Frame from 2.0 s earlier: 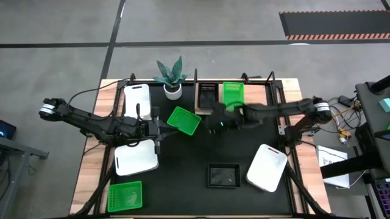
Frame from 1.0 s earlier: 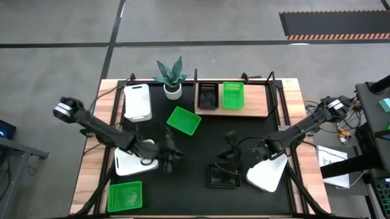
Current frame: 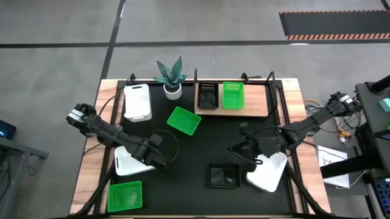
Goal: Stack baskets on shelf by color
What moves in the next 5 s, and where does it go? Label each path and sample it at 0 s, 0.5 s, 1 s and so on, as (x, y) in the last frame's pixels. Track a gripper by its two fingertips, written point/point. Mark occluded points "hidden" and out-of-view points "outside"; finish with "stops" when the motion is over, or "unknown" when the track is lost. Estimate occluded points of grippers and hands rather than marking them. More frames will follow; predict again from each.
white plastic basket: (136, 158) (138, 154) (140, 150) (170, 147) (171, 147) (171, 147) (171, 148) (171, 148) (172, 149) (180, 151) (208, 121)
left gripper: (157, 159)/(153, 164) (158, 158)/(155, 161) (159, 156)/(157, 159) (164, 158)/(162, 160) (164, 158)/(162, 160) (171, 153)/(165, 167) (173, 143)/(171, 154) (172, 139)/(172, 148) stops
right gripper: (227, 149)/(232, 158) (227, 149)/(232, 158) (227, 149)/(232, 158) (227, 149)/(232, 158) (227, 149)/(231, 158) (216, 151)/(219, 161) (194, 156)/(198, 165) (181, 156)/(185, 164) (180, 156)/(182, 162) (190, 158)/(191, 161) (220, 132)/(221, 135)

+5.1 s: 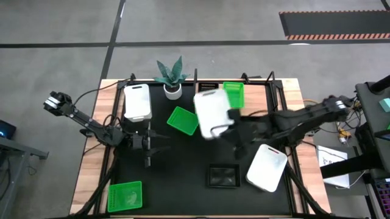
white plastic basket: (214, 114) (245, 97) (251, 98) (256, 98) (260, 100) (258, 101) stops
right gripper: (227, 125)/(227, 128) (253, 112)/(253, 115) (258, 113)/(258, 116) (262, 113)/(262, 116) (265, 114)/(265, 117) (261, 115)/(261, 118) (260, 116)/(260, 119) (259, 116)/(259, 119) (259, 116)/(259, 119) (258, 116)/(258, 120) (254, 115)/(254, 121)

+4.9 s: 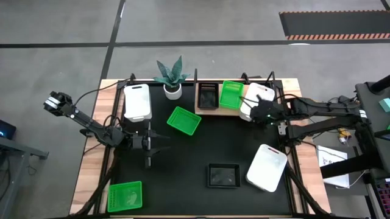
white plastic basket: (257, 103) (257, 103) (258, 101) (259, 99) (259, 97) stops
right gripper: (255, 114)/(255, 120) (251, 117)/(251, 121) (252, 115)/(252, 119) (253, 113)/(253, 116) (254, 111)/(254, 115) (253, 107)/(252, 111) (243, 102)/(242, 108) (227, 99)/(227, 106) (230, 101)/(229, 108) (230, 103)/(230, 107) (231, 106)/(231, 109)

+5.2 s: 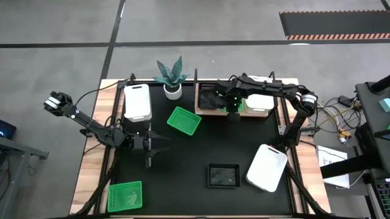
black plastic basket: (224, 176) (224, 176) (224, 176) (224, 176) (224, 176) (224, 176) (224, 176) (223, 174) (221, 170) (219, 165) (217, 161)
left gripper: (171, 137)/(171, 147) (171, 137)/(171, 147) (171, 138)/(171, 148) (172, 139)/(171, 148) (172, 139)/(172, 149) (175, 142)/(175, 151) (179, 145)/(179, 155) stops
right gripper: (232, 108)/(232, 111) (231, 106)/(231, 112) (227, 114)/(228, 121) (223, 122)/(224, 129) (220, 134)/(222, 142) (219, 157)/(222, 164) (217, 164)/(221, 172) (215, 162)/(219, 168) (215, 158)/(217, 163) (214, 155)/(215, 159) (215, 154)/(217, 158)

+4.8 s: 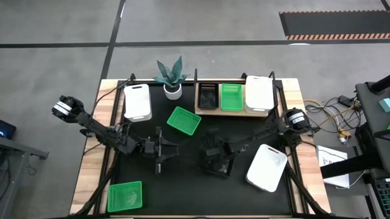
black plastic basket: (218, 162) (217, 159) (217, 156) (217, 153) (217, 153) (218, 145) (216, 119) (213, 93) (211, 91) stops
left gripper: (180, 145)/(180, 154) (180, 145)/(180, 154) (180, 144)/(180, 154) (180, 144)/(180, 154) (179, 143)/(179, 153) (174, 139)/(175, 149) (170, 133)/(171, 142) (165, 126)/(167, 134) stops
right gripper: (213, 153)/(214, 156) (217, 155)/(219, 160) (221, 158)/(224, 163) (224, 159)/(229, 166) (224, 161)/(226, 164) (221, 157)/(223, 159) (216, 130)/(217, 133) (210, 104)/(210, 107) stops

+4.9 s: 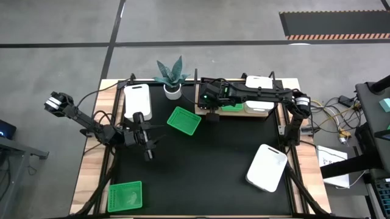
white plastic basket: (138, 103) (138, 103) (138, 103) (138, 103) (138, 103) (138, 103) (138, 103) (138, 103) (138, 103) (138, 110) (142, 121)
left gripper: (165, 126)/(167, 134) (165, 126)/(167, 134) (165, 126)/(167, 134) (165, 126)/(167, 134) (168, 130)/(169, 139) (168, 131)/(169, 141) (154, 119)/(155, 129) (144, 113)/(145, 122) (141, 114)/(142, 120) (144, 121)/(144, 124) (150, 131)/(151, 134)
right gripper: (209, 105)/(209, 108) (209, 104)/(209, 110) (207, 103)/(207, 110) (204, 106)/(205, 114) (213, 123)/(215, 131) (223, 139)/(226, 149) (225, 140)/(228, 149) stops

